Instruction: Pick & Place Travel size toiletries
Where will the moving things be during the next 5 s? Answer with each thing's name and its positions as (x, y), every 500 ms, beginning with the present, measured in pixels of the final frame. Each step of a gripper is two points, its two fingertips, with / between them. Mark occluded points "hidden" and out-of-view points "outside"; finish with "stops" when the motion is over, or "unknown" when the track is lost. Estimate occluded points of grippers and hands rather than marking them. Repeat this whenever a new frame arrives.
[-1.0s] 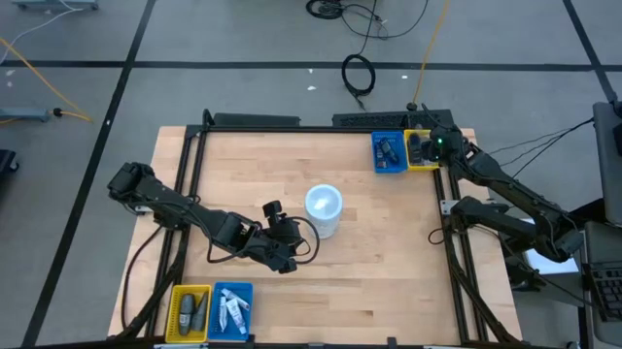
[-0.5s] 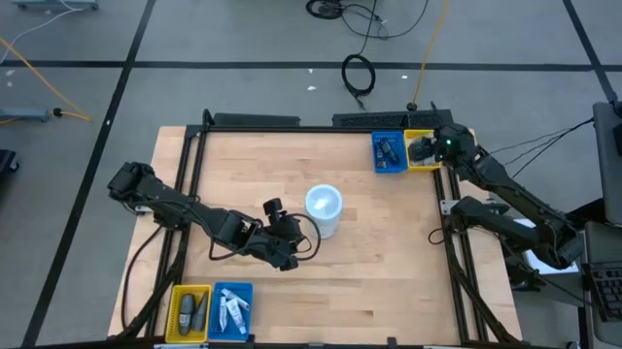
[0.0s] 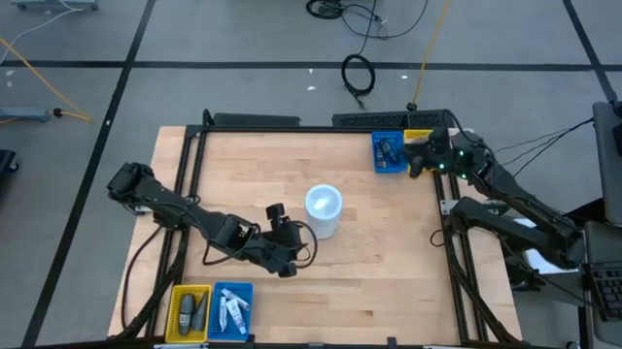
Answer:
robot's left gripper: (303, 226)/(307, 242) (288, 209)/(293, 225) (272, 204)/(278, 218) (264, 197)/(269, 210) (258, 196)/(263, 208) (247, 188)/(253, 199) (245, 192)/(249, 203) stops
robot's right gripper: (398, 148)/(404, 144) (374, 200)/(374, 194) (365, 228)/(364, 225) (360, 217)/(360, 214) (368, 213)/(369, 210) (373, 208)/(374, 205) (386, 197)/(386, 194) (391, 213)/(390, 210) (386, 217)/(386, 214) stops

